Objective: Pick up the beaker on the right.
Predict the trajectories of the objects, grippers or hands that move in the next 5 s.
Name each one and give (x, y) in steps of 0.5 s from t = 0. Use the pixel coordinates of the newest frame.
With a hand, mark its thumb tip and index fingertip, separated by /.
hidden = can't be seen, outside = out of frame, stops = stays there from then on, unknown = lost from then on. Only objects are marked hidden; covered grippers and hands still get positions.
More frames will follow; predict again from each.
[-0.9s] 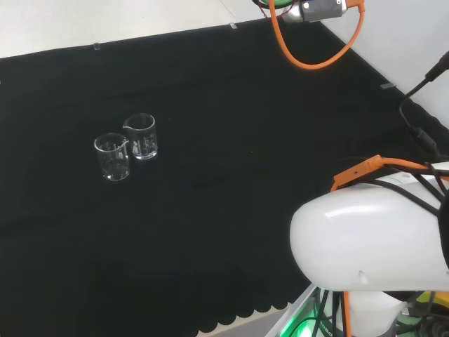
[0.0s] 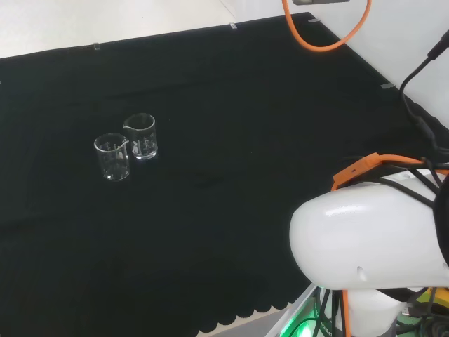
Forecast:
five-fingered robot hand: outside outside outside outside (199, 55)/(203, 31) (188, 74)/(191, 49) (177, 93)/(180, 66) (171, 109)/(171, 81) (165, 120)/(162, 91) (161, 124)/(158, 94) (157, 125)/(153, 94)

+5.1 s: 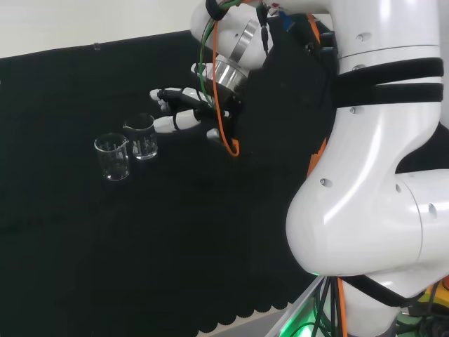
five-fingered robot hand: (156, 126)/(152, 95) (151, 131)/(146, 102) (147, 134)/(142, 105) (143, 137)/(140, 107) (140, 139)/(137, 108) (138, 141)/(133, 110) (135, 141)/(129, 111) (133, 142)/(126, 114) (133, 143)/(126, 117) (133, 143)/(129, 119) (133, 143)/(131, 122)

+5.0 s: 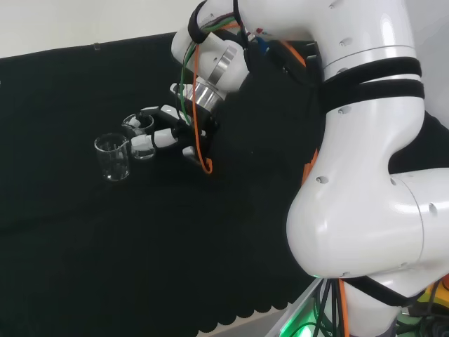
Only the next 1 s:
clear glass beaker: (140, 136) (146, 126) (151, 116)
five-fingered robot hand: (133, 143)/(131, 122) (138, 133)/(137, 111) (143, 122)/(142, 100)

